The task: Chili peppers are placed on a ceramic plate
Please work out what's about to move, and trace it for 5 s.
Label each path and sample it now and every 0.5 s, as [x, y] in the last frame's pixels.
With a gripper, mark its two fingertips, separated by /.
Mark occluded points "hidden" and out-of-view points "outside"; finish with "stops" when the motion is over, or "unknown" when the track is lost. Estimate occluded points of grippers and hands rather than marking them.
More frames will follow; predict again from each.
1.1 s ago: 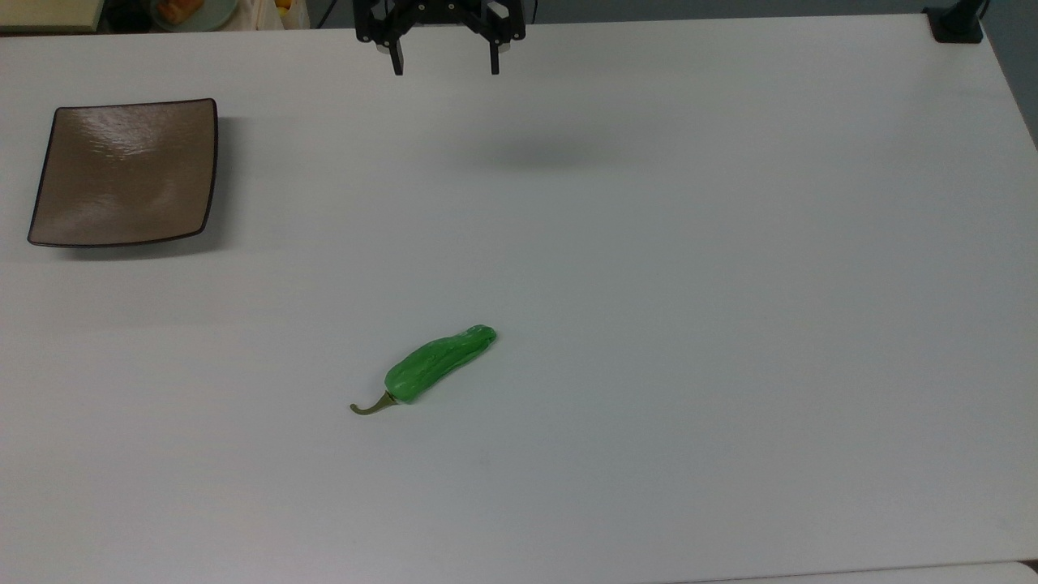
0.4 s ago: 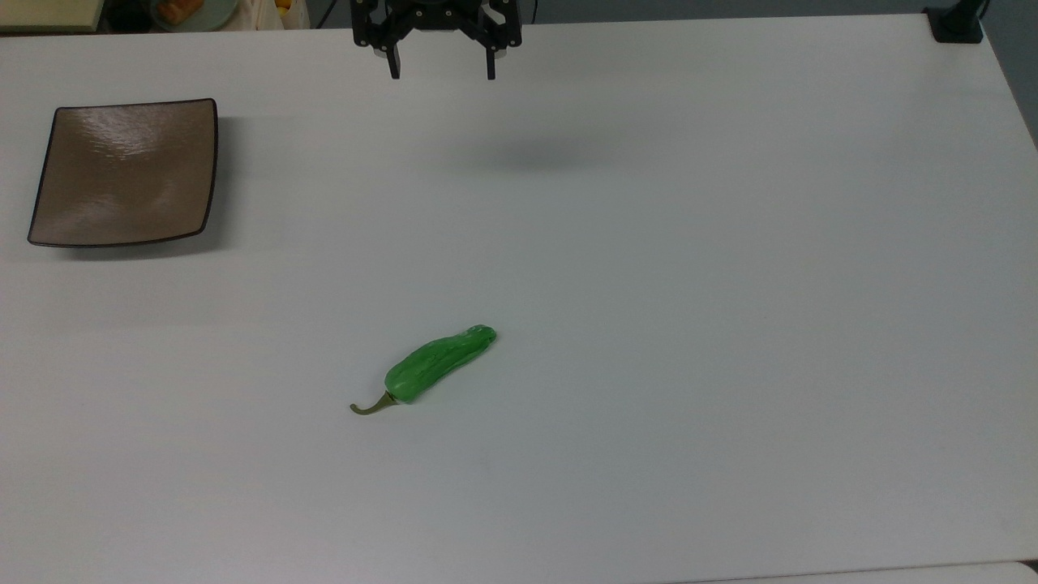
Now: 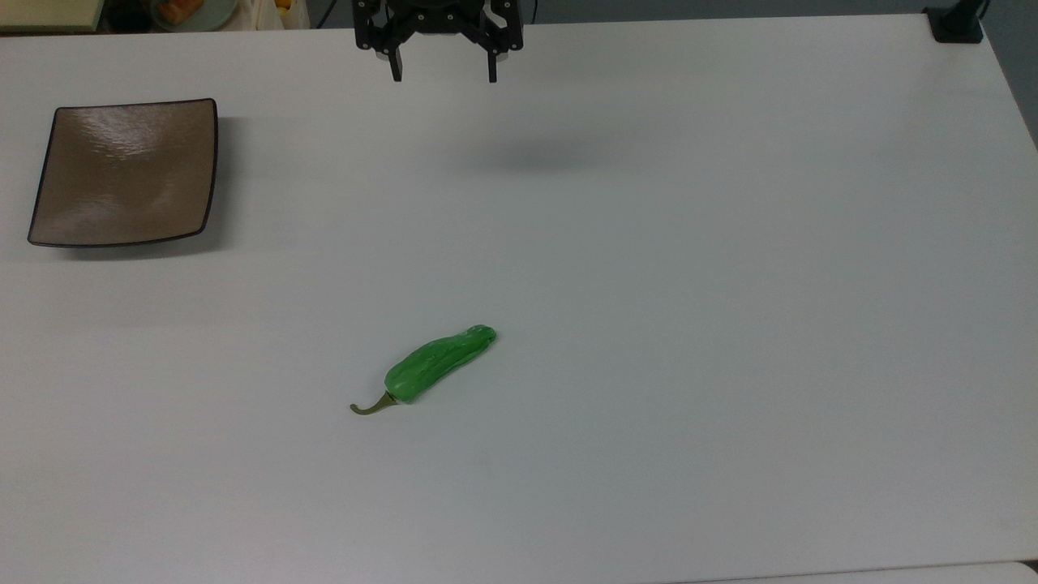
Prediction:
green chili pepper: [433, 365] [433, 365] [433, 365] [433, 365] [433, 365] [433, 365] [431, 363] [418, 357] [394, 347] [364, 292] [324, 257]
gripper: [401, 76]/[488, 76] [409, 113]/[493, 126] [421, 191]/[489, 223] [413, 264]/[457, 312] [404, 311]/[444, 361] [402, 339]/[440, 388] [409, 354]/[433, 384] [409, 363]/[425, 382] [377, 354]/[397, 371] [350, 294]/[376, 307] [306, 260]/[337, 267]

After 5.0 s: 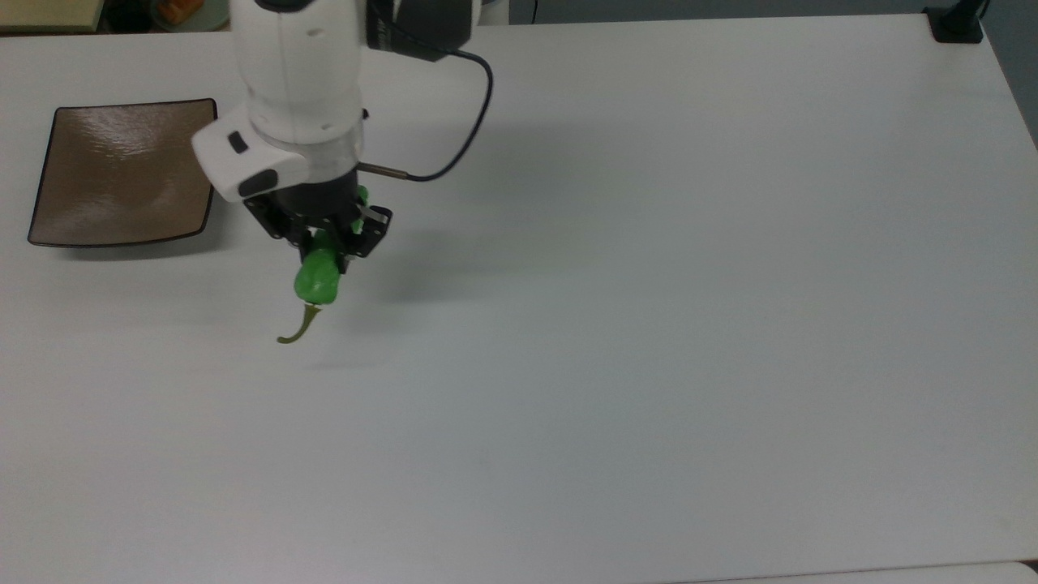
green chili pepper: [328, 258] [245, 231] [170, 205] [141, 191] stops
gripper: [311, 261]/[342, 269] [231, 225]/[265, 227] [151, 200]/[186, 198] [108, 174]/[140, 166] [98, 164]/[142, 149] [79, 166]/[158, 138] [129, 163]/[208, 137] [187, 138]/[268, 115] [246, 106]/[331, 86] [313, 86]/[401, 71] [359, 50]/[449, 40]

